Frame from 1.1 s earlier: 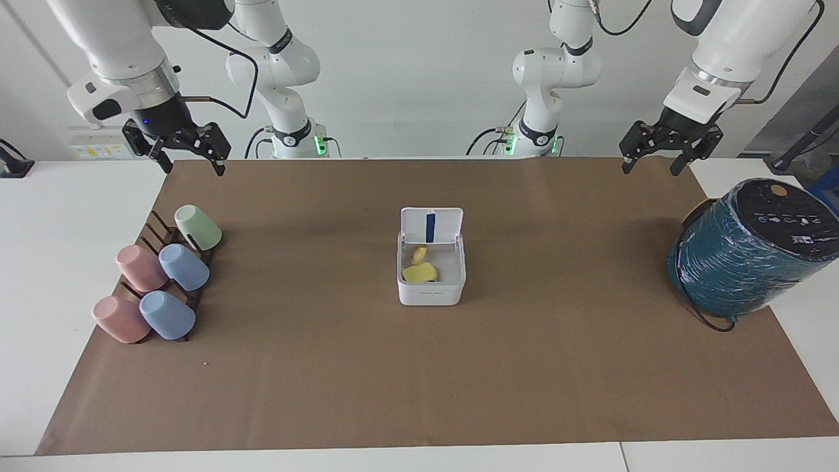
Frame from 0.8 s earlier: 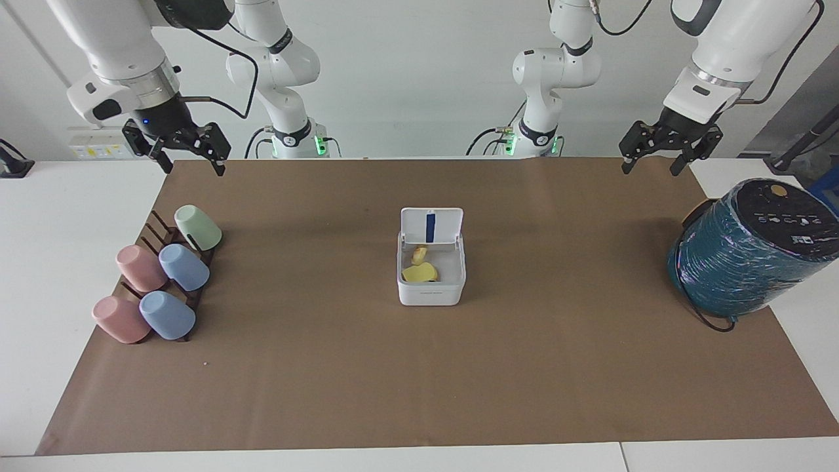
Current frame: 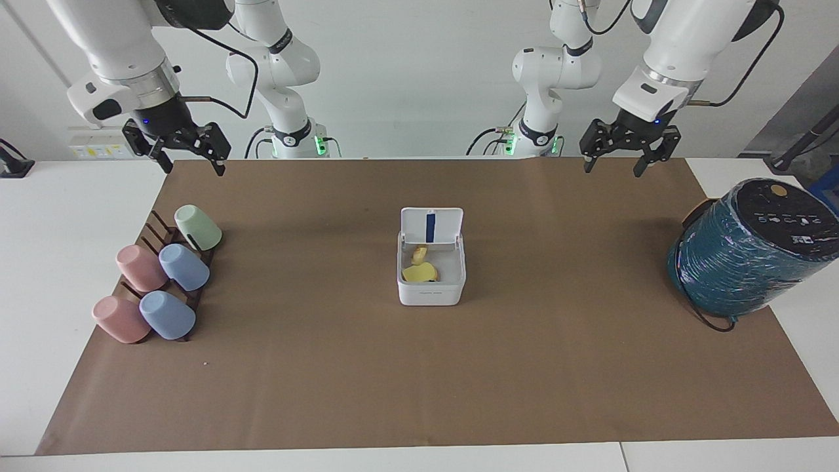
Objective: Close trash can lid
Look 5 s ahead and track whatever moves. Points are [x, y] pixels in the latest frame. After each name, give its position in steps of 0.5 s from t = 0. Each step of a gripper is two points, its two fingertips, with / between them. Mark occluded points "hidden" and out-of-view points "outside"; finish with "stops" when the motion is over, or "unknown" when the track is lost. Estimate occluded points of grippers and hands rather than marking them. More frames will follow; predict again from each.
white trash can lid: [431, 226] [431, 226] [431, 226] [431, 226] [431, 228] [431, 234] [431, 241] [430, 256] stops
robot's left gripper: [598, 169]/[644, 172] [524, 170]/[558, 175] [471, 172]/[483, 175] [440, 184]/[440, 184] [430, 207]/[431, 207] [432, 227]/[432, 228] [439, 257]/[440, 258] [433, 285]/[433, 285] [438, 279]/[439, 279] [481, 248]/[483, 248] [560, 228]/[597, 230]

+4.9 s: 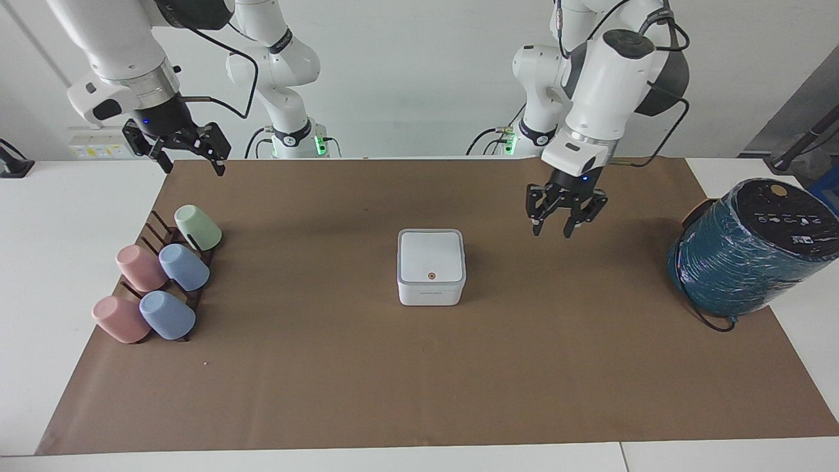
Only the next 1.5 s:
robot's left gripper: [536, 234]/[562, 236] [610, 204]/[655, 205] [644, 172]/[691, 173] [641, 164]/[687, 165]

